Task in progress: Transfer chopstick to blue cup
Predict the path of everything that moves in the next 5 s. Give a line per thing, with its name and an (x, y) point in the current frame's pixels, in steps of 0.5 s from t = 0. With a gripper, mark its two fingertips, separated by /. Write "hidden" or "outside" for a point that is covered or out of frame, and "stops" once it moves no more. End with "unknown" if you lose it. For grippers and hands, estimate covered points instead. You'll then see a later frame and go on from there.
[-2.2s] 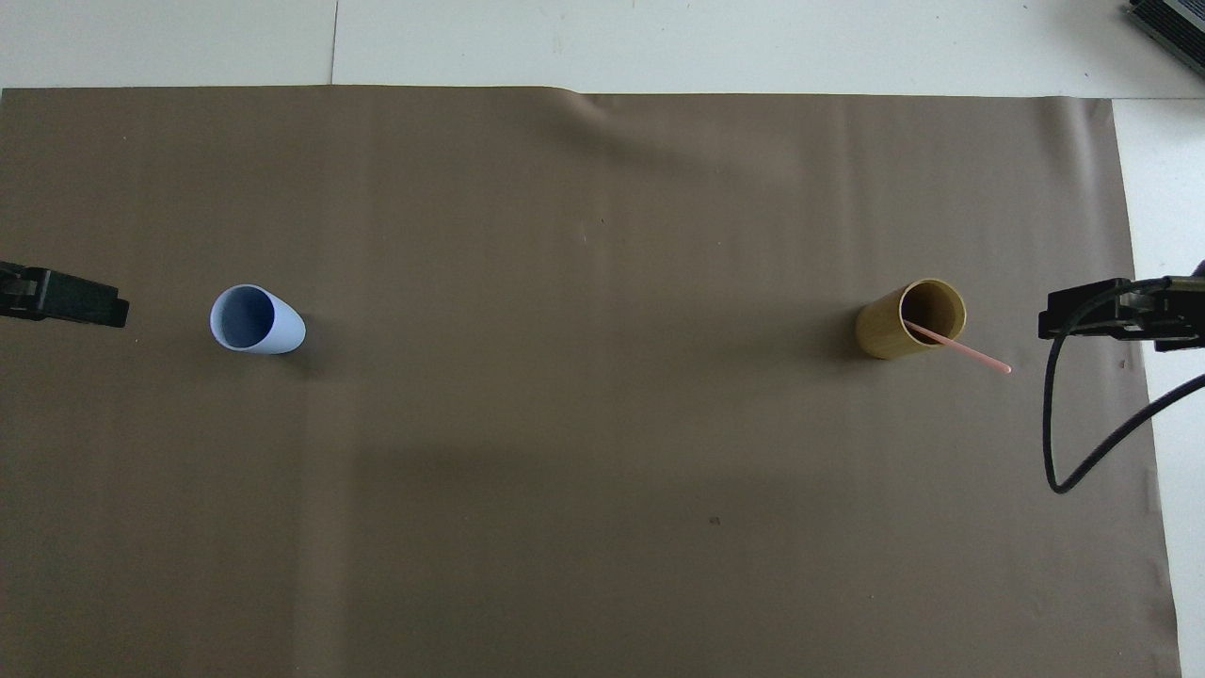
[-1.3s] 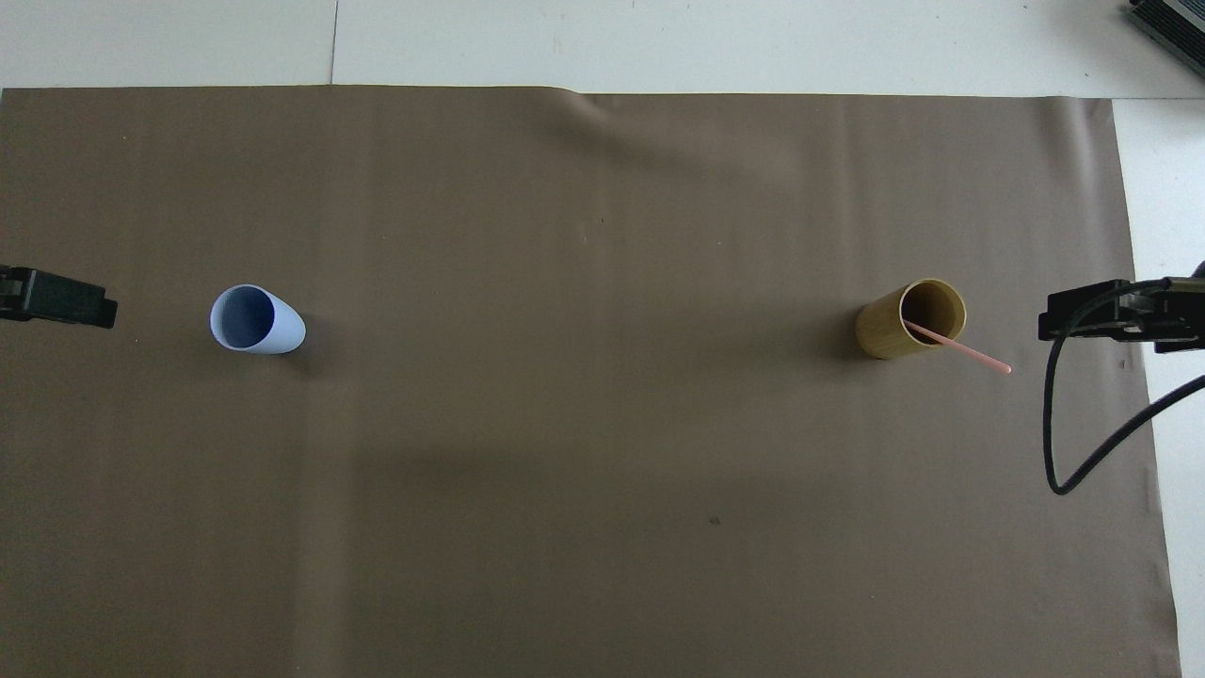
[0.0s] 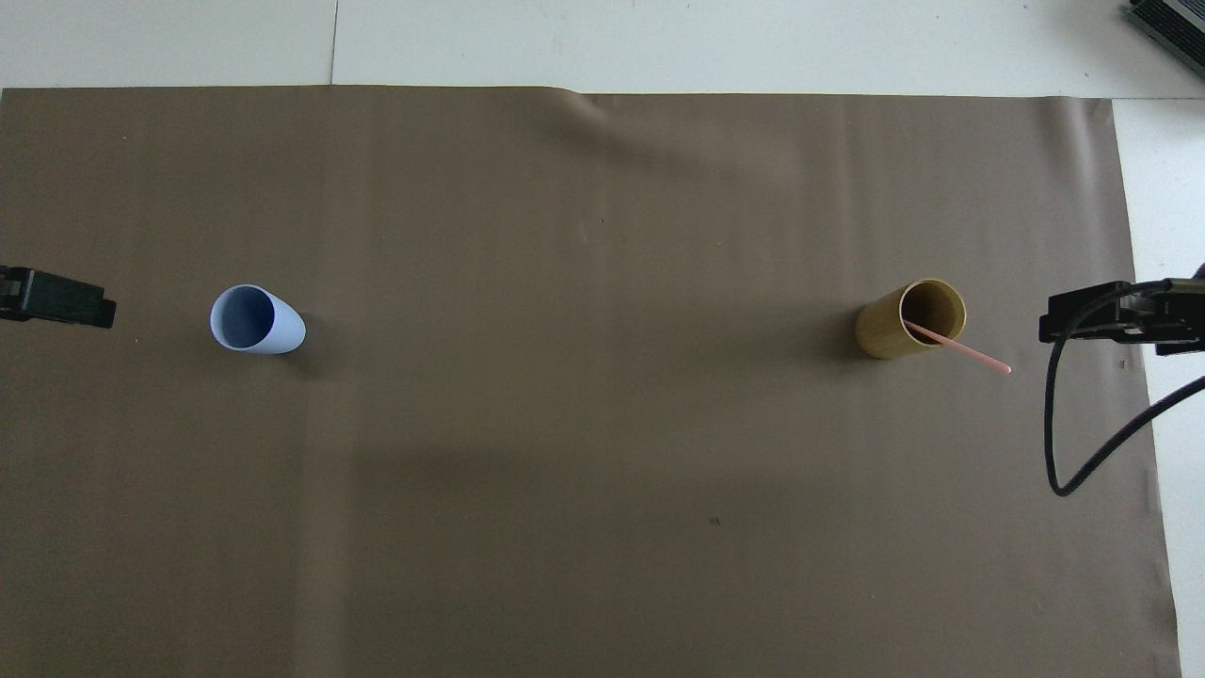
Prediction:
robot's left gripper: (98, 312)/outside (98, 312)/outside (98, 311)/outside (98, 311)/outside (98, 310)/outside (96, 310)/outside (118, 303)/(12, 293) (157, 294)/(67, 291) (206, 305)/(128, 303) (236, 312)/(164, 313) (246, 325)/(222, 327)

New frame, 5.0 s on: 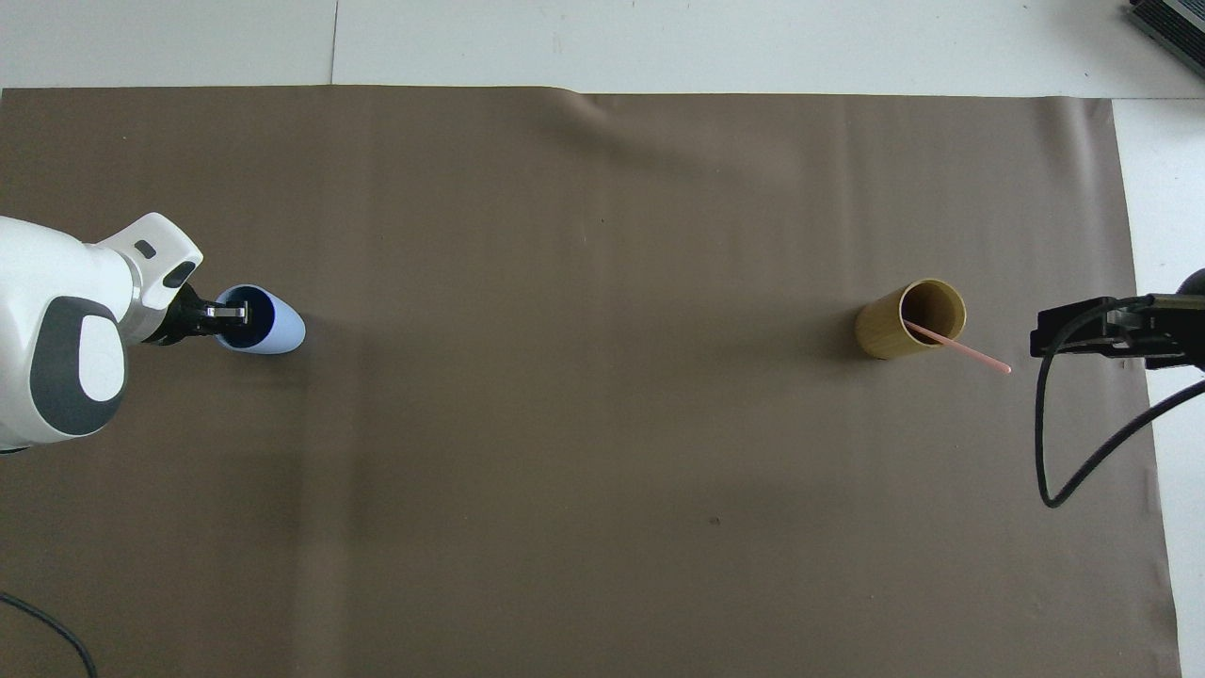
blue cup: (256, 320) (262, 318) (404, 336) (558, 404) (614, 426) stops
pink chopstick: (945, 341) (945, 341) (945, 341) (945, 341) (945, 341) (945, 341) (947, 339) (948, 338) (977, 354) (998, 391) (852, 436)
robot's left gripper: (246, 325)/(221, 326) (237, 321)/(233, 321) (382, 338)/(379, 338) (534, 410)/(530, 410) (582, 426)/(578, 427) (590, 428)/(576, 430) (608, 410)/(539, 420) (463, 373)/(381, 373) (245, 304)/(153, 295) (93, 298)/outside (108, 308)/outside
robot's right gripper: (1148, 354)/(1039, 344) (1148, 354)/(1039, 344) (1143, 348)/(1038, 345) (1073, 336)/(993, 361) (1056, 349)/(985, 377) (1035, 360)/(979, 383) (1003, 371)/(992, 376) (996, 373)/(990, 375) (1046, 398)/(1039, 400) (1114, 452)/(1105, 455) (890, 505)/(880, 507)

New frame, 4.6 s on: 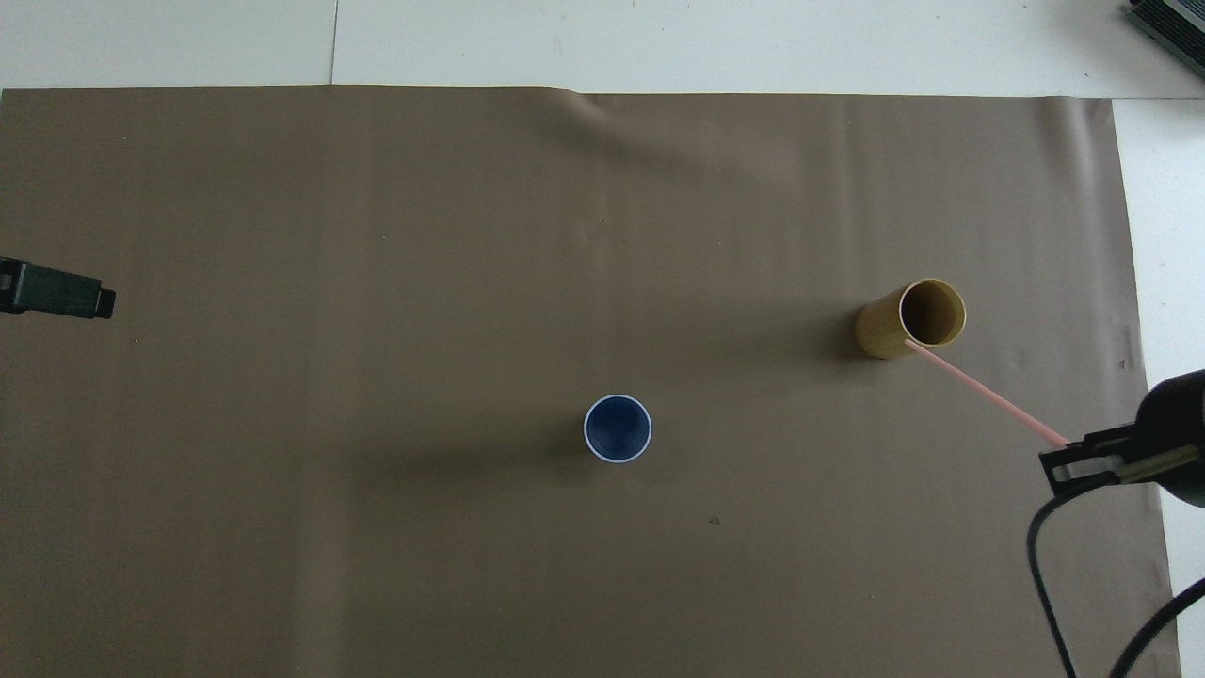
pink chopstick: (998, 399) (797, 451) (701, 478) (623, 500) (621, 482) (621, 466) stops
robot's right gripper: (1066, 461)/(1056, 464) (836, 521)/(826, 522) (694, 559)/(684, 560) (636, 564)/(627, 565) (638, 537)/(629, 537) (642, 513)/(635, 513) (648, 509)/(618, 510) (683, 490)/(594, 489) (802, 398)/(704, 391) (910, 357)/(795, 340) (1003, 357)/(880, 332)

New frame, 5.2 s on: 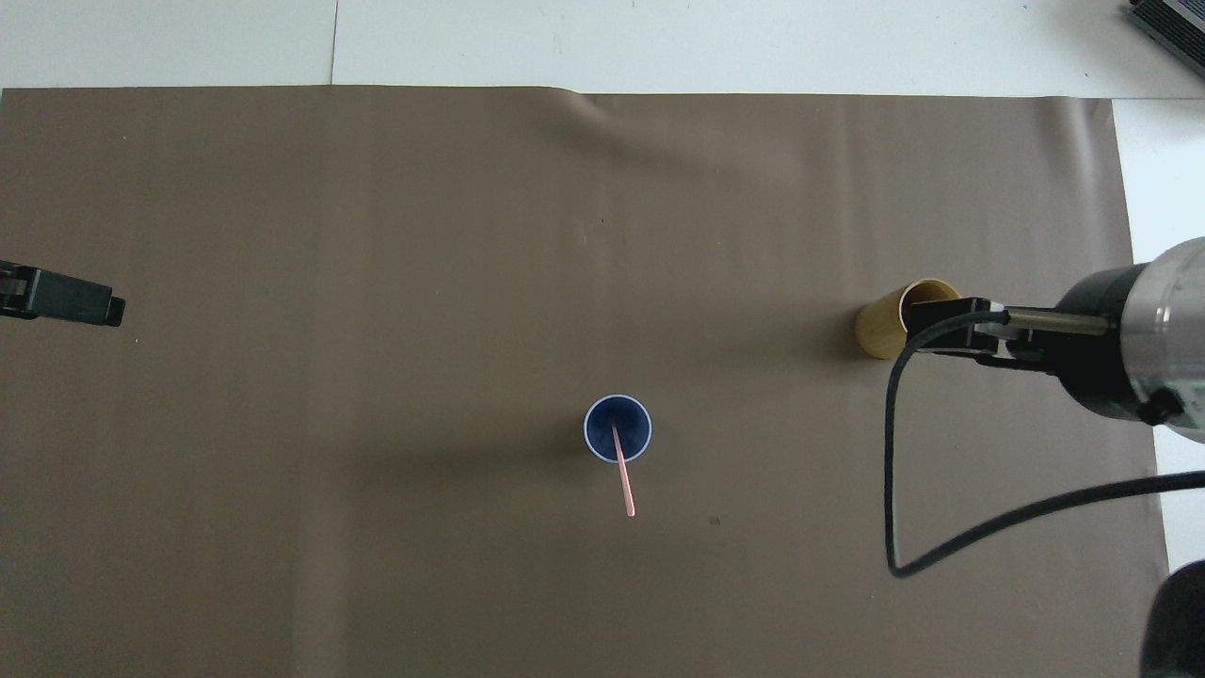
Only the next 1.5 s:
robot's right gripper: (1048, 358)/(922, 337) outside/(1103, 346) (1177, 346)/(1065, 334) (1177, 342)/(1065, 331)

